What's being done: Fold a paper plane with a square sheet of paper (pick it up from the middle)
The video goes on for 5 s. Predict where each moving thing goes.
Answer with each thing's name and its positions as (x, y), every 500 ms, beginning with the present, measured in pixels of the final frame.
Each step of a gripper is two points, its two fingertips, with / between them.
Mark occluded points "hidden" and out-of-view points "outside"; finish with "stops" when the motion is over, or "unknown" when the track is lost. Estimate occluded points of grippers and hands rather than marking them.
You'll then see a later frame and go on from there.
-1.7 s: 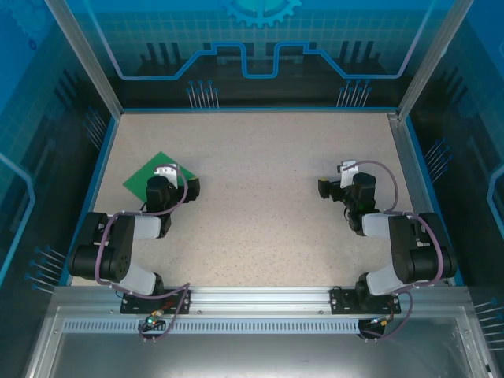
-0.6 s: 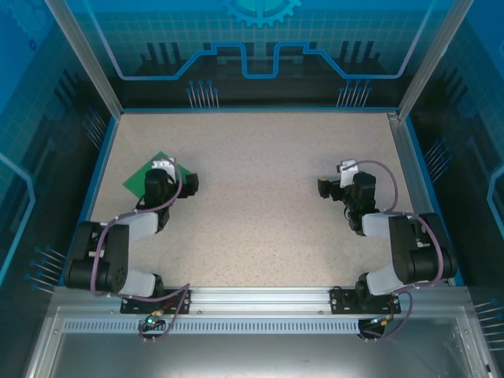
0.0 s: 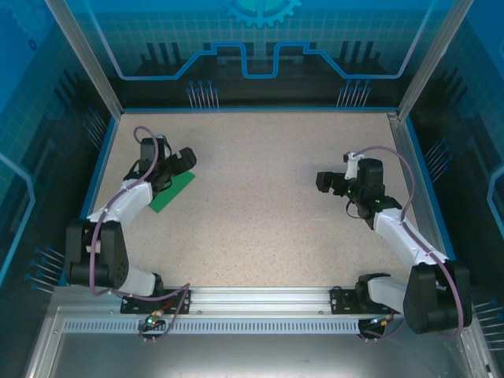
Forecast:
green square paper sheet: (159, 181) (159, 181) (165, 182) (179, 184) (193, 186) (209, 189) (227, 195) (233, 197) (250, 203) (267, 209) (275, 212)
robot's left gripper: (166, 167)/(189, 156) (174, 179)/(196, 166) (173, 172)/(195, 160) (178, 181)/(197, 170) (193, 189)/(212, 180) (235, 201)/(255, 194) (223, 189)/(243, 179) (179, 203)/(200, 187) (176, 209)/(196, 195) (182, 206)/(201, 192) (182, 205)/(200, 192)
robot's right gripper: (321, 175)/(346, 176) (317, 185)/(341, 188) (314, 187)/(337, 191) (313, 190)/(336, 193) (314, 192)/(337, 196) (315, 199)/(338, 203) (280, 204)/(300, 204) (225, 200)/(243, 197) (230, 207)/(248, 204) (266, 217)/(285, 216) (257, 200)/(277, 199)

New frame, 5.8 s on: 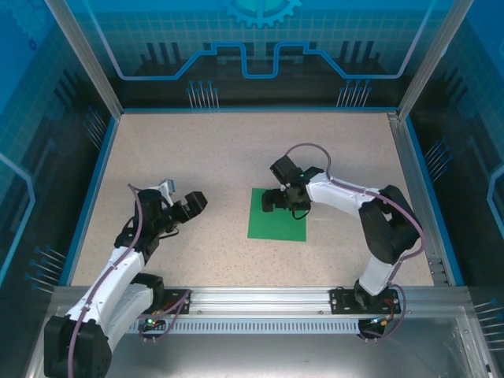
robot's left gripper: (186, 208)/(204, 197) (204, 210)/(224, 203) (206, 211)/(228, 205) (206, 211)/(228, 205) (202, 209)/(224, 201) stops
robot's right gripper: (269, 207)/(294, 206) (270, 203)/(297, 203) (264, 212)/(290, 209) (261, 213)/(285, 204) (257, 203)/(284, 198) (254, 211)/(280, 207) (254, 214)/(280, 209) (256, 211)/(282, 206) stops

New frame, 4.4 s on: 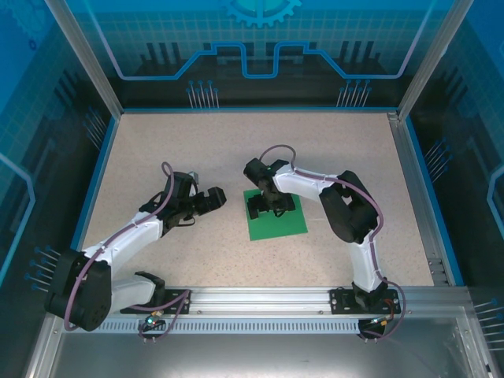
green square paper sheet: (275, 212) (275, 211) (275, 211) (275, 211) (276, 210) (261, 201) (264, 205) (270, 211) stops
robot's left gripper: (200, 207)/(222, 197) (200, 207)/(222, 197) (200, 207)/(222, 198) (200, 207)/(222, 197) (200, 205)/(222, 196) (199, 204)/(221, 195) (209, 204)/(230, 197) (222, 205)/(242, 199) stops
robot's right gripper: (258, 217)/(283, 212) (257, 215)/(283, 210) (260, 215)/(285, 211) (260, 215)/(283, 211) (267, 213)/(275, 211) (259, 203)/(265, 203) (272, 207)/(280, 210) (270, 209)/(286, 212) (269, 211)/(286, 213) (273, 211)/(290, 213) (277, 212)/(295, 213)

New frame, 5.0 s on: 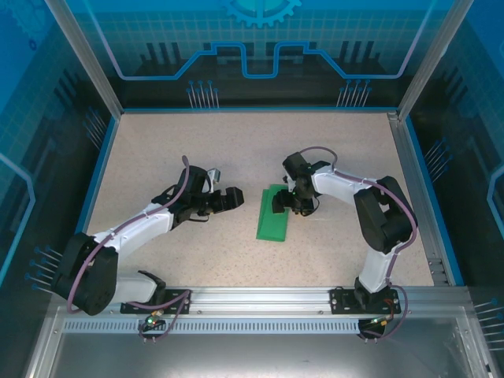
robot's left gripper: (222, 205)/(242, 199) (222, 205)/(242, 199) (222, 205)/(242, 199) (222, 205)/(242, 199) (224, 202)/(244, 197) (225, 203)/(245, 197) (231, 202)/(247, 198) (233, 203)/(246, 200) (243, 203)/(245, 202) (248, 204)/(249, 203) (249, 205)/(251, 204)

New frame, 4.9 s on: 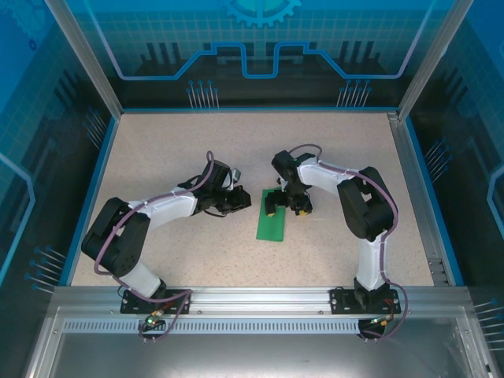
robot's left gripper: (249, 204)/(251, 204) (256, 206)/(256, 206) (259, 210)/(260, 210) (261, 213)/(261, 213) stops
robot's right gripper: (273, 217)/(298, 217) (273, 217)/(298, 217) (273, 217)/(298, 217) (273, 217)/(298, 217) (273, 217)/(298, 217) (272, 214)/(297, 215) (281, 206)/(286, 207) (276, 211)/(276, 211) (279, 220)/(280, 220) (277, 217)/(279, 217) (279, 225)/(280, 225)

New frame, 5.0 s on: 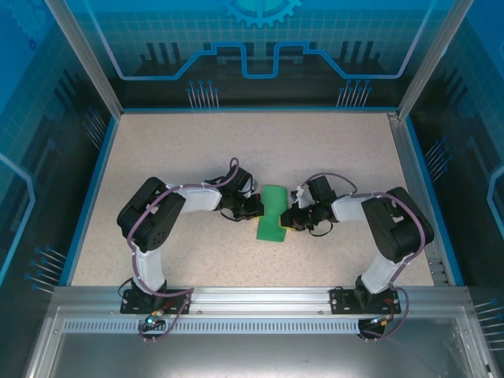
robot's right gripper: (279, 225)/(280, 225) (275, 230)/(277, 230) (274, 230)/(276, 231) (273, 237)/(275, 238) (276, 240)/(278, 241) (276, 224)/(279, 225) (277, 220)/(280, 221) (278, 211)/(281, 211) (280, 208)/(282, 209) (281, 202)/(283, 203) (282, 193)/(284, 194)

